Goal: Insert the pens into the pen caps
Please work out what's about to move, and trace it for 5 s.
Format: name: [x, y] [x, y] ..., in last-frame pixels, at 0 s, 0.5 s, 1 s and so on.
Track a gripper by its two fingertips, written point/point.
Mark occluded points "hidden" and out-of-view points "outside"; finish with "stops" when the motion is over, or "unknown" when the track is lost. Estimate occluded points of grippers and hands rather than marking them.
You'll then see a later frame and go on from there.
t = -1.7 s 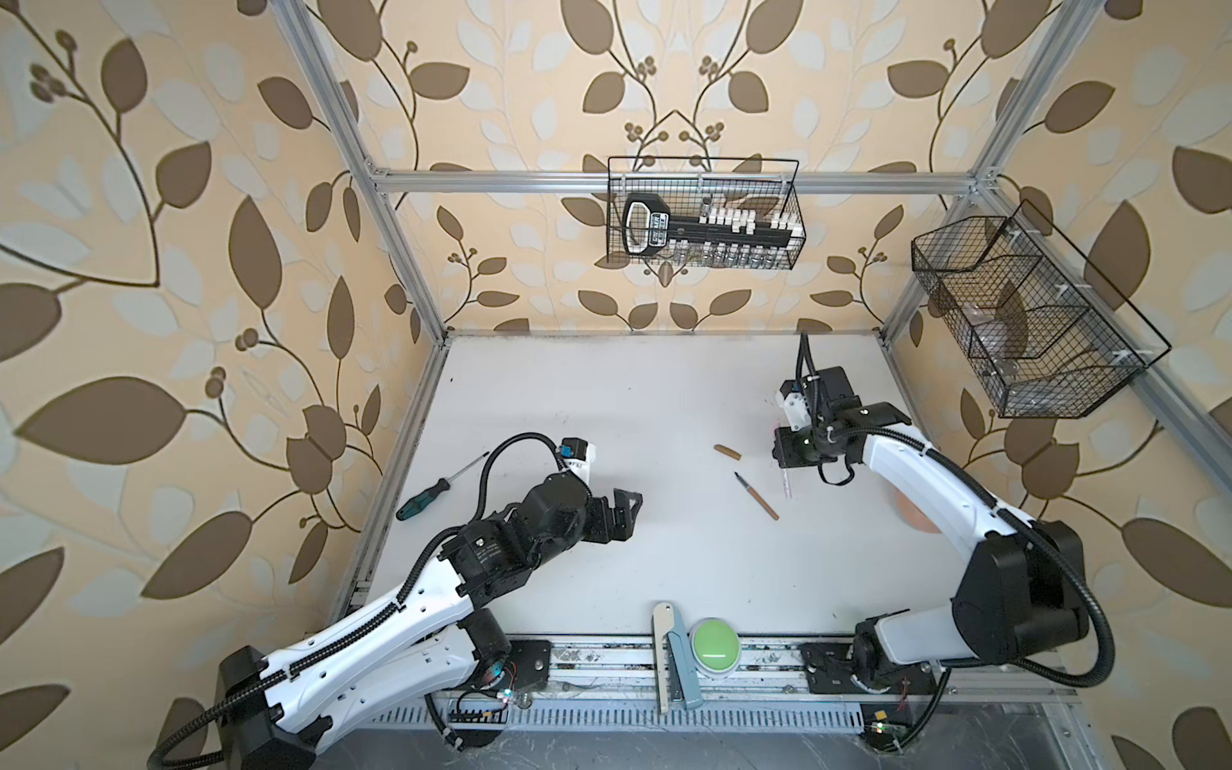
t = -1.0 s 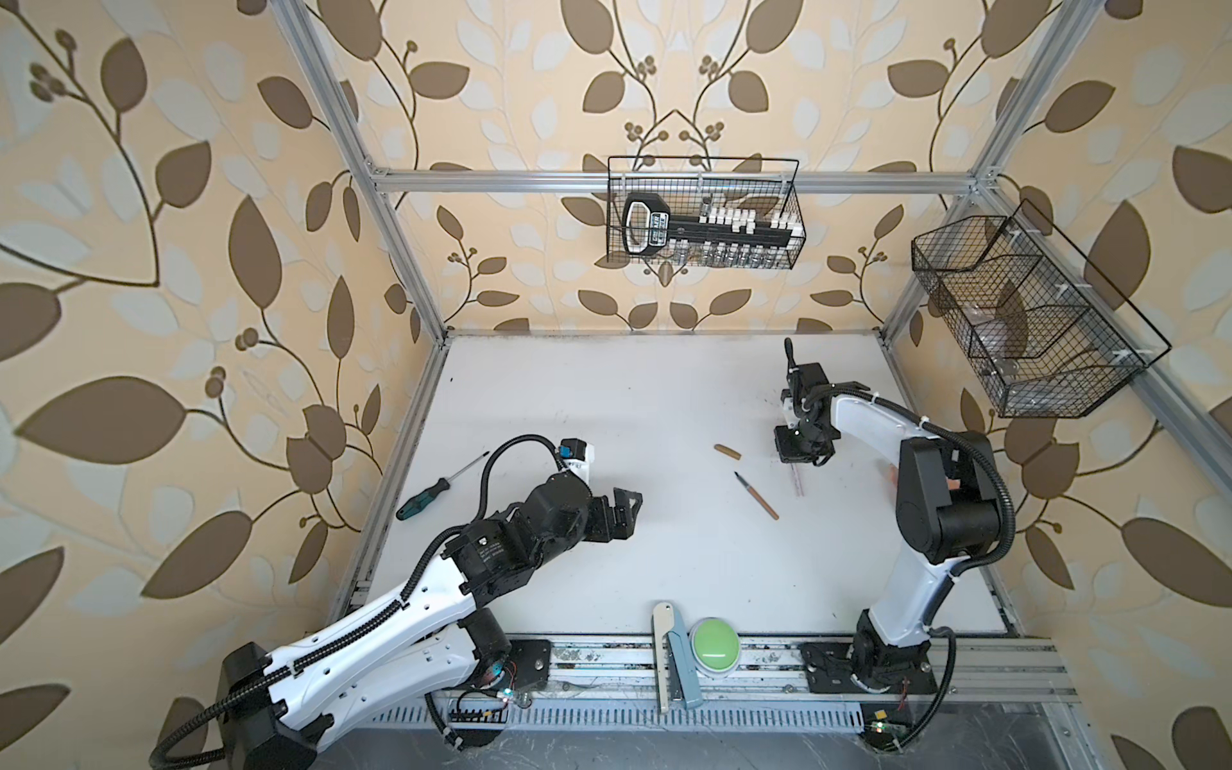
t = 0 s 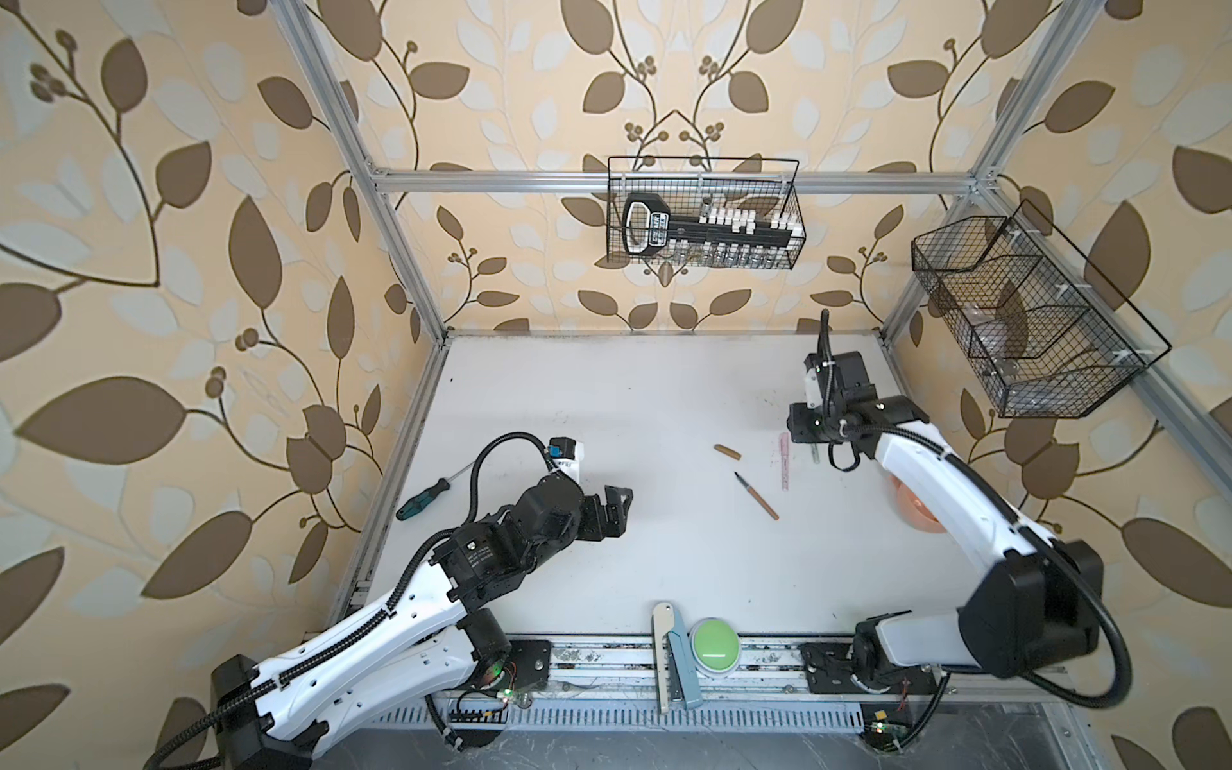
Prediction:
brown pen: [757, 495] [757, 495] [755, 495] [753, 496] [738, 502] [713, 512] [700, 521] [690, 529] [680, 537] [684, 527] [688, 520]
robot's left gripper: [581, 494]/[629, 494] [580, 491]/[630, 493] [575, 488]/[626, 489] [576, 490]/[627, 491] [583, 491]/[634, 494] [622, 498]/[669, 502] [676, 510]/[707, 511] [653, 532]/[689, 532] [670, 528]/[691, 528] [681, 516]/[692, 518] [694, 503]/[701, 507]
robot's right gripper: [789, 424]/[810, 424] [763, 496]/[787, 494] [752, 506]/[775, 502] [752, 511]/[772, 508] [739, 521]/[757, 519] [715, 530]/[730, 531] [769, 502]/[785, 506] [769, 524]/[785, 529] [767, 525]/[782, 530] [759, 533]/[775, 537] [758, 533]/[775, 537]

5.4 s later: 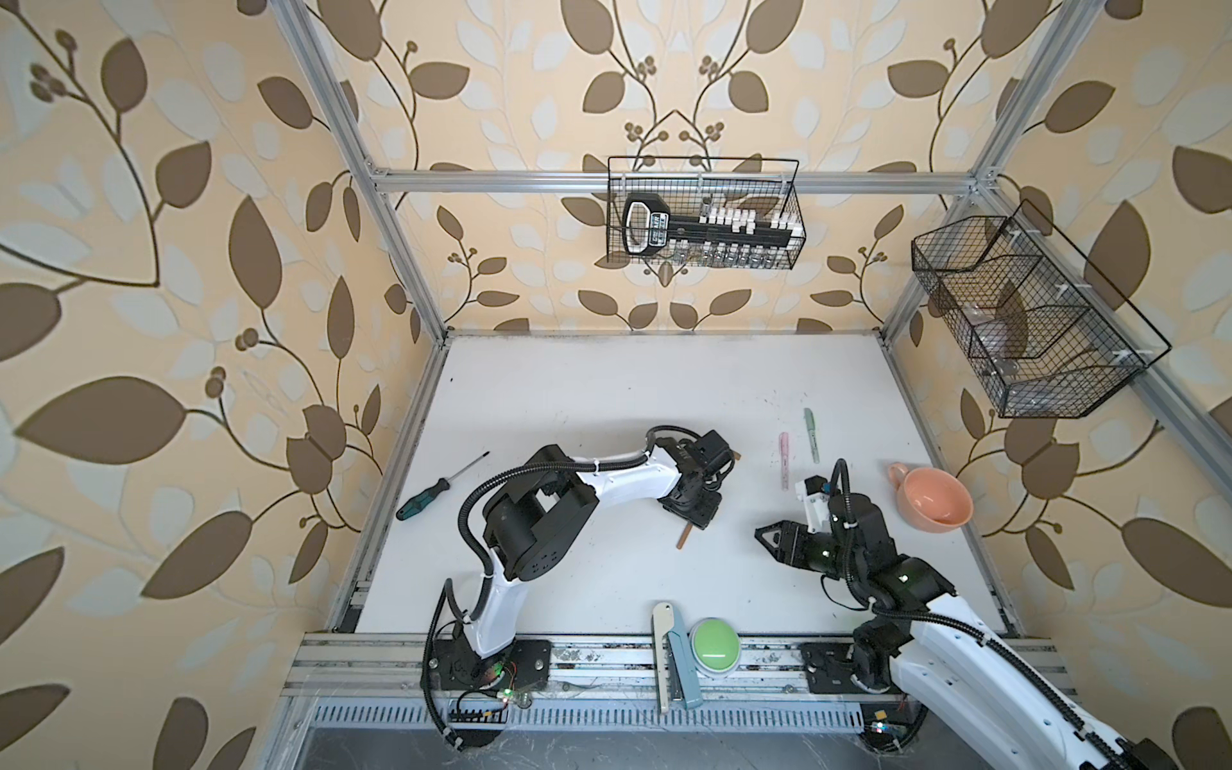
brown pen: [691, 522] [693, 524] hidden hidden hidden hidden hidden hidden [724, 497] stops
robot's left gripper: [687, 509]/[706, 520] [677, 530]/[699, 541] [686, 542]/[695, 547] [690, 544]/[693, 546] [696, 544]/[699, 546] [701, 539]/[704, 541] [702, 540]/[705, 541] [699, 518]/[723, 529] [708, 515]/[728, 521] [713, 518]/[730, 522] [717, 520]/[730, 524]
robot's right gripper: [757, 534]/[774, 538] [756, 532]/[774, 536] [753, 529]/[771, 533] [729, 523]/[746, 528] [717, 514]/[733, 520] [709, 508]/[722, 515] [711, 505]/[714, 507] [716, 494]/[718, 495] [723, 485]/[724, 486] stops

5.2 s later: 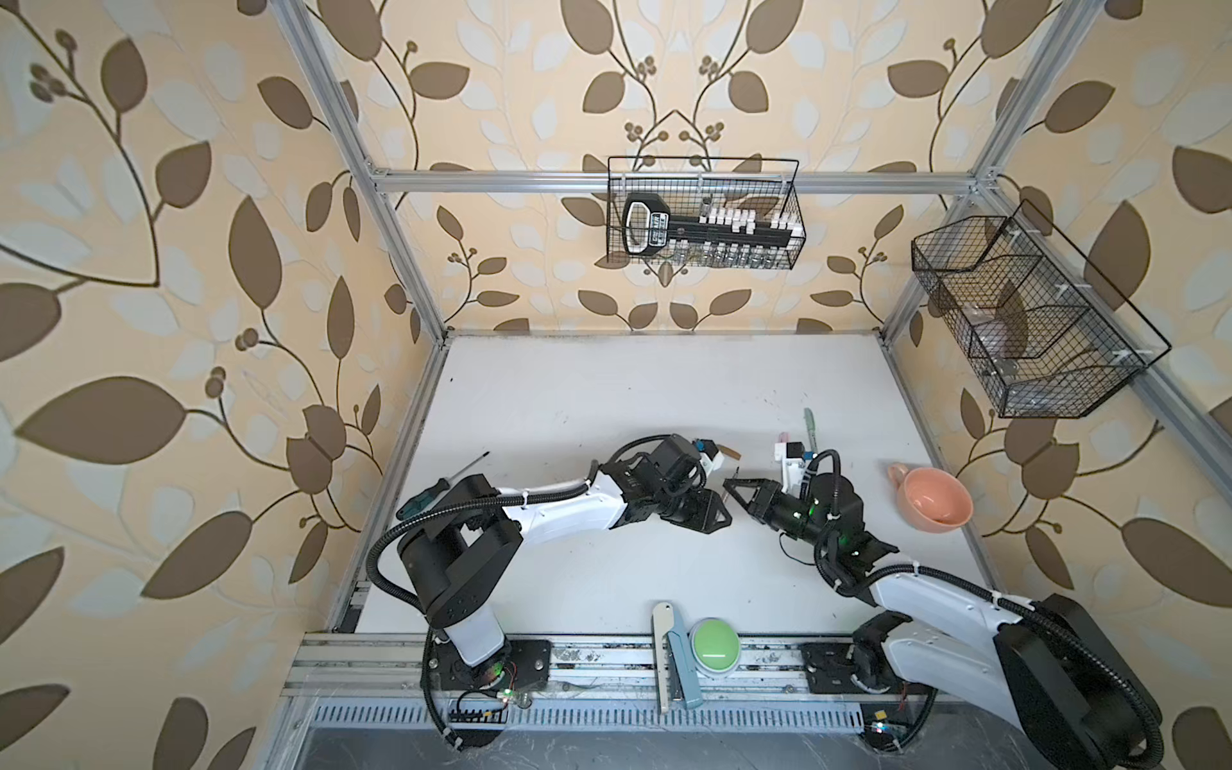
brown pen: [728, 495] [705, 492] [683, 490] [660, 487] [657, 489] [654, 490] [652, 489] [648, 492] [645, 515] [643, 560] [641, 605]
robot's left gripper: [719, 519]/[731, 522] [724, 520]/[728, 521] [695, 521]/[700, 522] [657, 515]/[662, 517] [647, 518]/[653, 520] [648, 520]/[654, 523] [646, 521]/[652, 524] [642, 521]/[649, 524] [641, 518]/[647, 522] [632, 509]/[649, 518] [548, 471]/[581, 470]
robot's right gripper: [726, 483]/[727, 484] [725, 483]/[727, 484] [734, 443]/[752, 446] [714, 448]/[736, 441] [723, 453]/[742, 441] [720, 452]/[736, 440] [720, 451]/[733, 440] [720, 448]/[730, 439] [723, 449]/[733, 441] [727, 452]/[740, 443] [679, 469]/[696, 452]

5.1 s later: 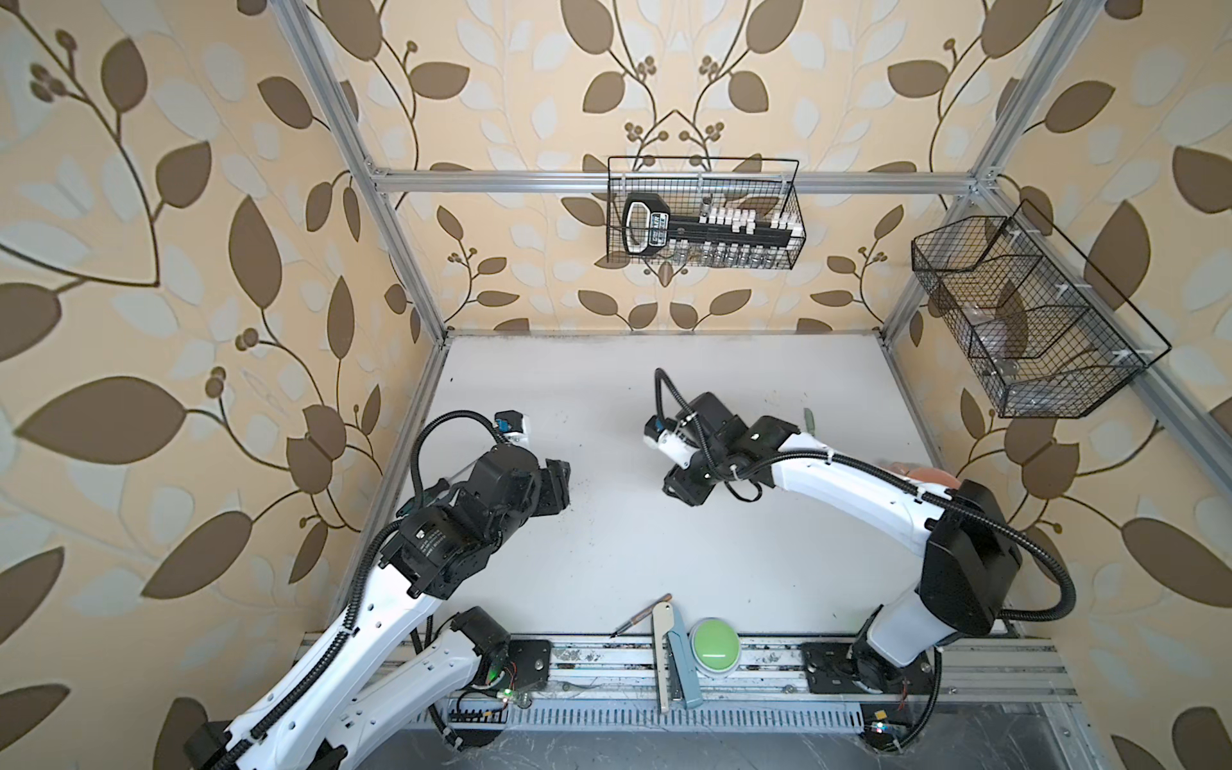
brown pen: [641, 614] [641, 614] [641, 614] [643, 611] [654, 568] [685, 554] [706, 551] [707, 538] [708, 526] [708, 516] [708, 516]
robot's left gripper: [532, 472]/[567, 468] [465, 458]/[523, 440] [452, 450]/[515, 432] [454, 449]/[515, 432] [468, 457]/[528, 443] [501, 472]/[556, 460] [518, 483]/[570, 472] [532, 492]/[581, 482] [554, 499]/[603, 493] [614, 493]/[660, 493] [673, 517]/[715, 519]
robot's right gripper: [666, 491]/[681, 471] [632, 589]/[635, 558] [632, 623]/[630, 590] [632, 620]/[631, 590] [633, 540]/[639, 528] [659, 525]/[674, 508] [689, 538]/[707, 524] [703, 549]/[715, 542] [704, 523]/[707, 522] [710, 526]/[726, 523] [751, 518]/[766, 520]

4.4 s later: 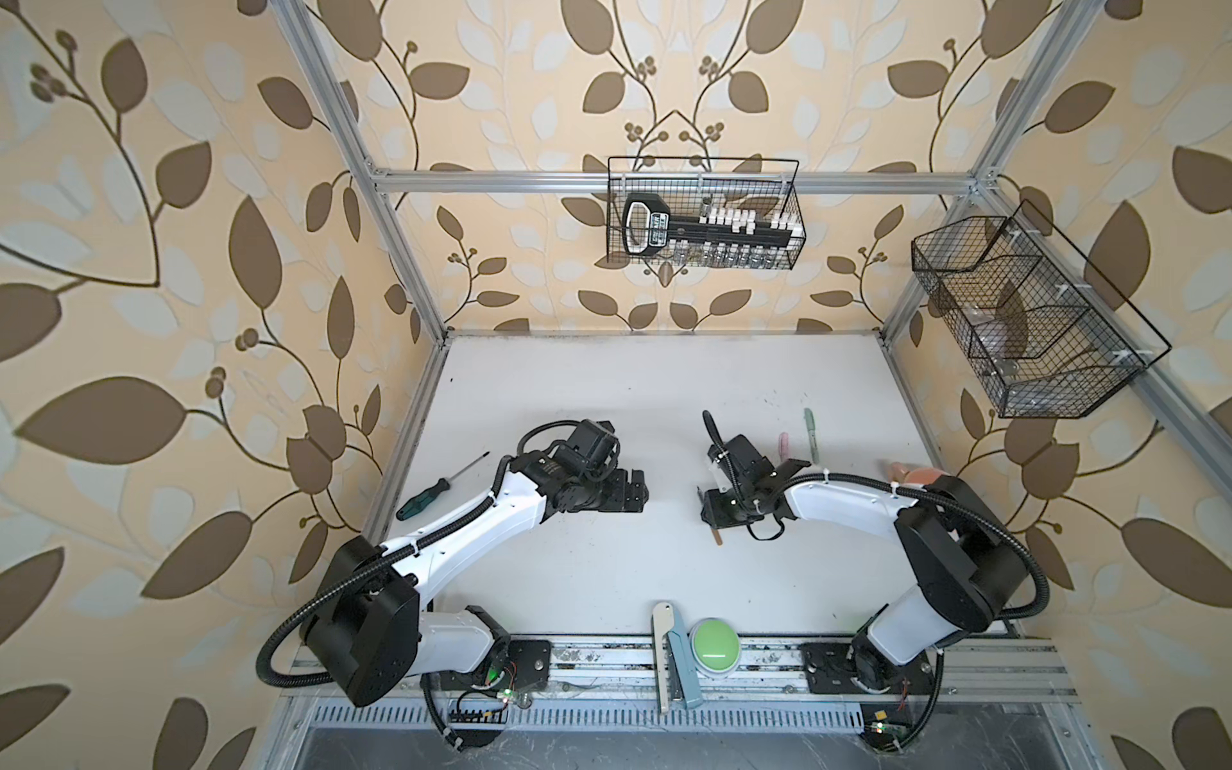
robot's left gripper: [600, 497]/[647, 497] [663, 518]/[706, 519] [692, 522]/[724, 526] [698, 530]/[721, 533] [684, 532]/[701, 537] [689, 533]/[694, 535] [688, 534]/[692, 535] [703, 529]/[707, 530] [707, 534]/[711, 536] [703, 527]/[718, 533] [699, 505]/[724, 508]
robot's right gripper: [703, 516]/[719, 514] [739, 531]/[754, 532] [773, 518]/[786, 521] [769, 525]/[781, 527] [766, 525]/[777, 527] [755, 527]/[766, 528] [731, 515]/[744, 519] [714, 503]/[726, 508] [711, 497]/[718, 500] [713, 495]/[715, 496] [727, 473]/[729, 474]

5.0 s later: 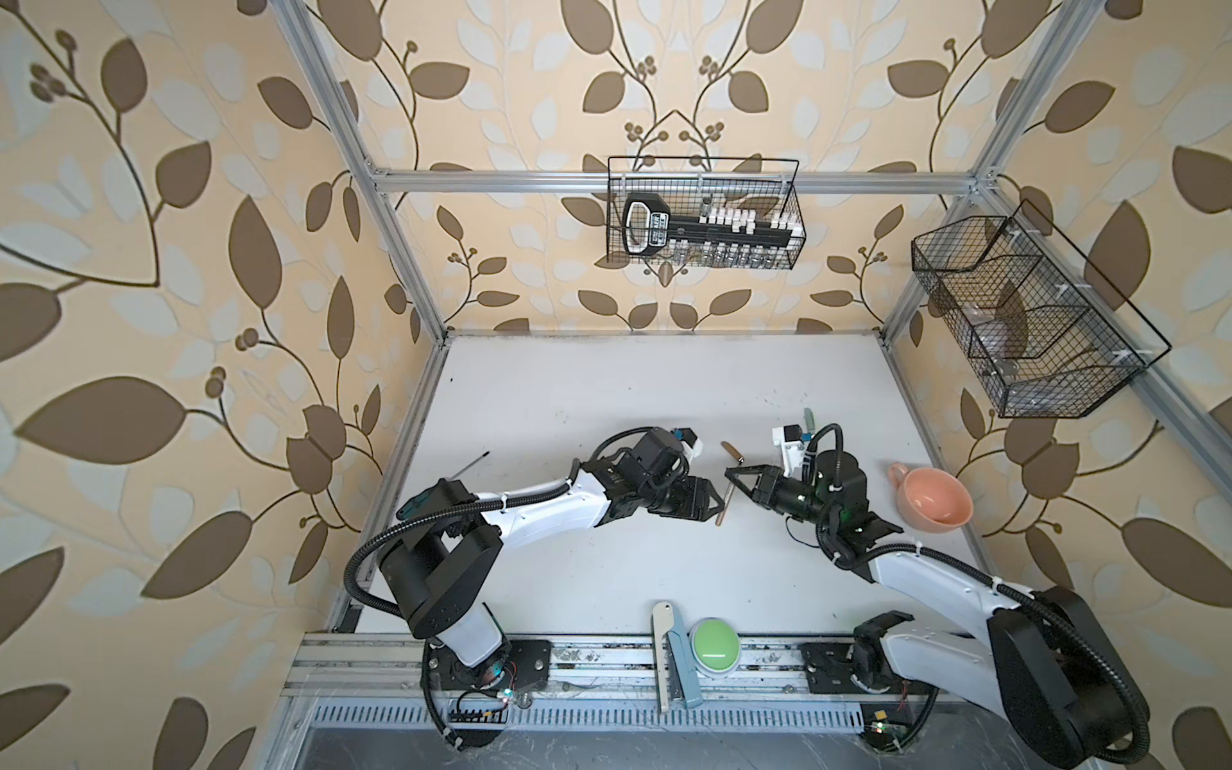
brown pen: [726, 499] [724, 500] [724, 501] [722, 499] [714, 490] [688, 482] [664, 482] stops
robot's left gripper: [699, 505]/[724, 508] [722, 503]/[743, 505] [721, 514]/[740, 516] [727, 518]/[732, 519] [720, 519]/[724, 520] [684, 512]/[688, 515] [656, 518]/[660, 520] [657, 518]/[661, 520] [658, 516]/[663, 519] stops
robot's right gripper: [727, 473]/[729, 474] [724, 476]/[726, 477] [724, 471]/[725, 472] [722, 470]/[723, 471] [728, 467]/[735, 471] [735, 433]/[754, 432] [723, 447]/[740, 439] [727, 456]/[741, 447] [731, 451]/[741, 445] [735, 451]/[739, 449] [732, 457]/[735, 456]

